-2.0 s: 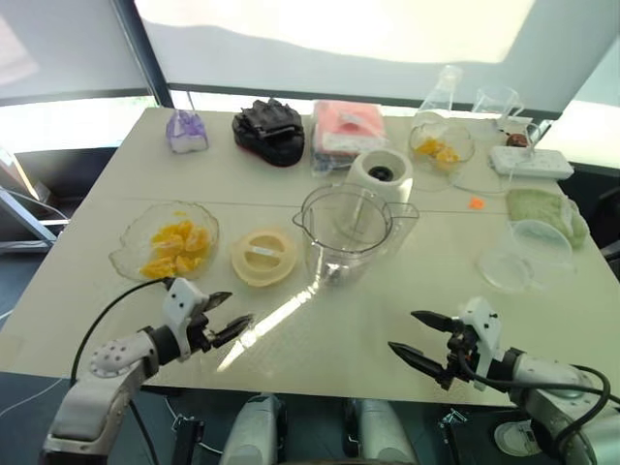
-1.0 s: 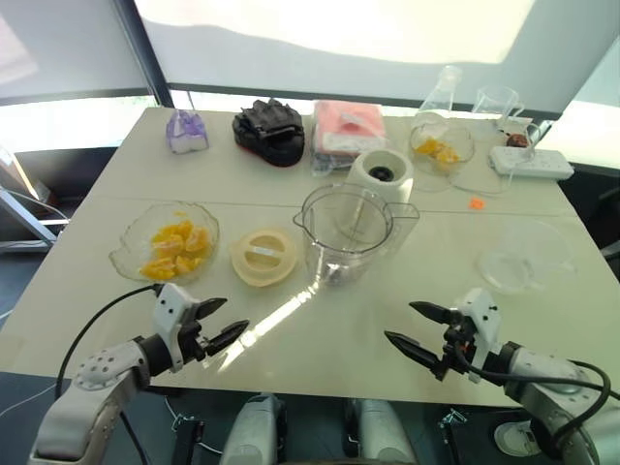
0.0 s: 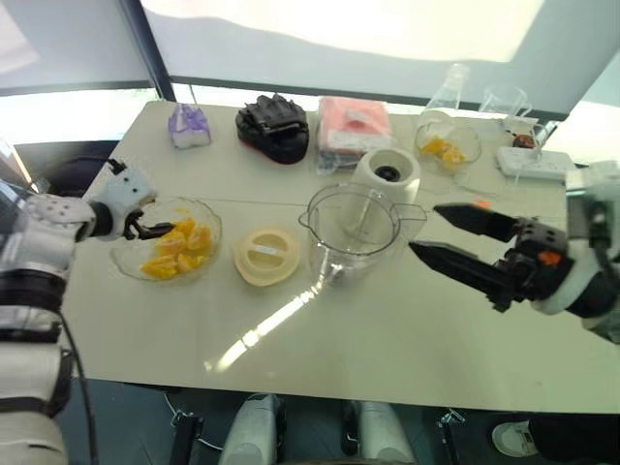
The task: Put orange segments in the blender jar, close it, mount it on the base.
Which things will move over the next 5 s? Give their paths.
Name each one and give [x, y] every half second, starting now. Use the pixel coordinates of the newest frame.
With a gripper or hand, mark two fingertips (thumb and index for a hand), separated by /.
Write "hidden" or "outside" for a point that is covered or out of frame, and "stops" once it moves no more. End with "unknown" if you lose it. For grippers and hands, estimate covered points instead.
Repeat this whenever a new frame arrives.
orange segment: [200, 238] [202, 236] [202, 236] [201, 236] [157, 150] [303, 117] [359, 184] [340, 260] [335, 261] stops
clear plastic measuring cup: [531, 261] [534, 263] [534, 263] [534, 263] [539, 267] [534, 264] [532, 263] [530, 262] [525, 258] [523, 257] [519, 254]
clear blender jar: [351, 235] [356, 235] [356, 235] [356, 235] [364, 236] [357, 235] [356, 235] [354, 235] [348, 234] stops
left gripper: [175, 226]/[158, 201] [202, 243]/[184, 223] [205, 243]/[191, 227] [207, 239]/[197, 230] [171, 165]/[165, 151] [319, 141]/[311, 125] [362, 201]/[362, 186] [371, 188]/[369, 148] [313, 223]/[302, 187] [313, 263]/[301, 221] [313, 257]/[298, 218]
right gripper: [408, 243]/[432, 207] [393, 256]/[421, 225] [387, 263]/[416, 231] [380, 269]/[410, 236] [383, 278]/[412, 247] [407, 279]/[438, 255] [413, 278]/[448, 259] [411, 272]/[446, 255] [448, 271]/[496, 264] [511, 276]/[552, 284] [527, 273]/[566, 275]

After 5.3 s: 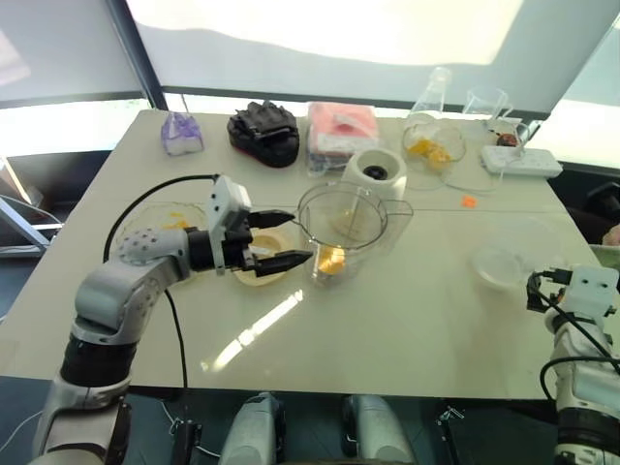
clear plastic measuring cup: [516, 253] [512, 250] [511, 247] [511, 229] [502, 138] [456, 117] [404, 149] [377, 165] [376, 165] [375, 166] [410, 123]
green cloth: [607, 258] [611, 270] [610, 274] [604, 260] hidden hidden hidden hidden hidden hidden hidden
left gripper: [314, 254]/[295, 216] [313, 252]/[294, 215] [307, 253]/[289, 215] [295, 249]/[277, 213] [275, 237]/[257, 203] [270, 232]/[251, 199] [274, 229]/[254, 197] [276, 227]/[256, 196] [276, 227]/[256, 196] [277, 227]/[257, 196] [284, 215]/[263, 183]
right gripper: [536, 271]/[573, 270] [535, 263]/[561, 262] [533, 257]/[549, 256] [533, 230]/[544, 229] [532, 129]/[542, 126] [482, 99]/[491, 93] [426, 117]/[432, 108] [396, 120]/[401, 110] [395, 114]/[399, 103] [393, 111]/[397, 100] [430, 96]/[440, 88]
human hand: [603, 242]/[609, 245] outside [584, 242]/[593, 252] [587, 228]/[597, 235] outside outside [596, 212]/[603, 223] [593, 212]/[601, 222] [603, 218]/[610, 227] [603, 218]/[611, 229] outside

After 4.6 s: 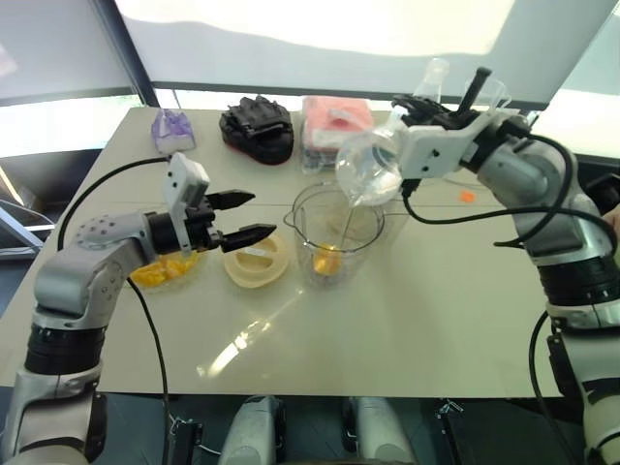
clear plastic measuring cup: [375, 167] [419, 113] [531, 144] [531, 215] [513, 241] [509, 248] [509, 249] [518, 255] stops
green cloth: hidden hidden hidden hidden hidden [610, 249] [606, 253] [615, 264] [616, 282] hidden hidden
left gripper: [277, 227]/[257, 196] [285, 212]/[265, 180] [291, 209]/[273, 173] [285, 230]/[266, 196] [279, 249]/[261, 216] [280, 248]/[261, 215] [271, 245]/[255, 213] [247, 239]/[234, 207] [258, 248]/[258, 216] [263, 257]/[263, 233] [269, 266]/[269, 250]
right gripper: [392, 110]/[396, 100] [439, 93]/[450, 84] [538, 150]/[551, 146] [549, 224]/[561, 223] [534, 246]/[548, 246] [521, 262]/[557, 259] [528, 293]/[577, 297] [528, 323]/[589, 323] [509, 338]/[559, 328] [469, 313]/[515, 297] [429, 289]/[472, 265]
human hand: [603, 218]/[611, 230] outside outside [575, 215]/[580, 229] [572, 216]/[579, 229] [592, 227]/[581, 228] [587, 228]/[602, 242] outside outside outside [609, 255]/[613, 269]

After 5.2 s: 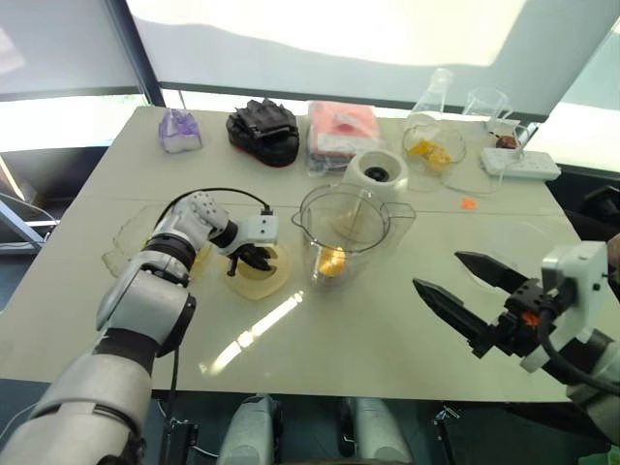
orange segment: [331, 262] [331, 262] [331, 262] [332, 261] [334, 261] [332, 263] [332, 264] [332, 266] [332, 268] [335, 268] [340, 270]
clear plastic measuring cup: [513, 254] [513, 254] [513, 254] [514, 254] [516, 255] [514, 254] [514, 255] [514, 256] [515, 258] [517, 261] [524, 266]
beige blender lid: [258, 269] [287, 227] [325, 175] [351, 166] [347, 204] [348, 217] [348, 220] [349, 222] [348, 228] [350, 224] [355, 225]
clear blender jar: [344, 235] [344, 235] [344, 235] [344, 235] [346, 235] [345, 237] [345, 239] [345, 241] [345, 245] [348, 242] [353, 244]
left gripper: [271, 269]/[271, 257] [302, 228]/[302, 213] [340, 177]/[340, 158] [368, 170]/[369, 150] [361, 209]/[365, 190] [361, 225]/[366, 208] [361, 228]/[367, 211] [362, 231]/[367, 214] [362, 237]/[366, 219] [366, 228]/[366, 211] [371, 227]/[369, 212]
right gripper: [413, 279]/[454, 253] [411, 270]/[452, 246] [412, 260]/[452, 241] [405, 248]/[446, 231] [382, 247]/[422, 231] [380, 247]/[418, 230] [382, 245]/[413, 230] [384, 242]/[408, 230] [385, 245]/[400, 236] [387, 242]/[398, 236] [393, 244]/[403, 237]

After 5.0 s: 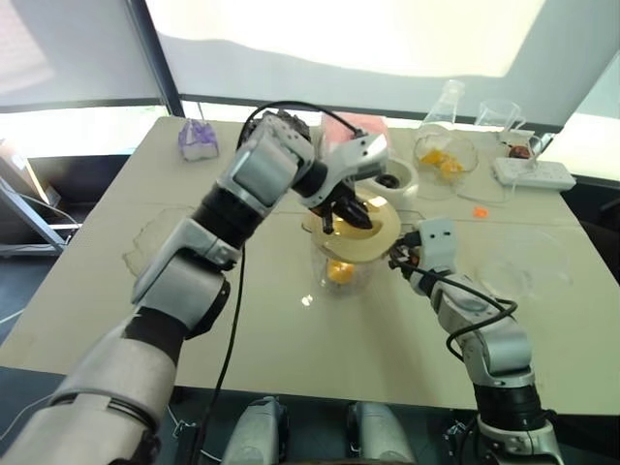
orange segment: [340, 270] [346, 270] [347, 270] [346, 267] [346, 266] [382, 243] [438, 144] [418, 154] [402, 159] [400, 170] [398, 170]
beige blender lid: [355, 225] [360, 226] [360, 224] [358, 220] [358, 222] [411, 188] [525, 27] [456, 42] [432, 54] [428, 73] [423, 73]
clear blender jar: [353, 244] [358, 245] [358, 244] [357, 241] [357, 241] [400, 215] [477, 103] [433, 110] [412, 117] [410, 129] [406, 129]
left gripper: [371, 228]/[369, 212] [377, 225]/[373, 210] [376, 224]/[371, 207] [373, 224]/[368, 200] [387, 90]/[393, 83] [293, 185]/[279, 170] [308, 199]/[292, 183] [304, 200]/[287, 180] [303, 217]/[285, 197] [306, 215]/[288, 196] [307, 213]/[289, 194]
right gripper: [392, 244]/[403, 237] [397, 245]/[408, 238] [397, 244]/[408, 238] [397, 242]/[408, 235] [400, 243]/[411, 236] [452, 223]/[464, 214] [539, 105]/[550, 95] [477, 106]/[487, 98] [455, 111]/[465, 103] [451, 123]/[462, 115] [446, 122]/[457, 114]

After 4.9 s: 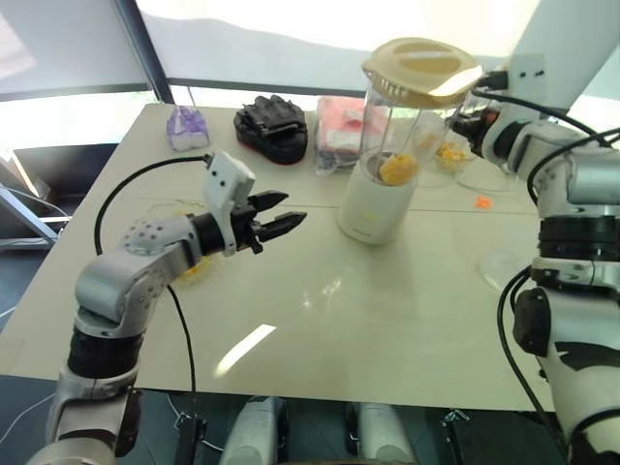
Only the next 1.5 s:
right gripper: [446, 121]/[456, 113] [449, 124]/[460, 116] [447, 129]/[465, 121] [431, 152]/[470, 141]

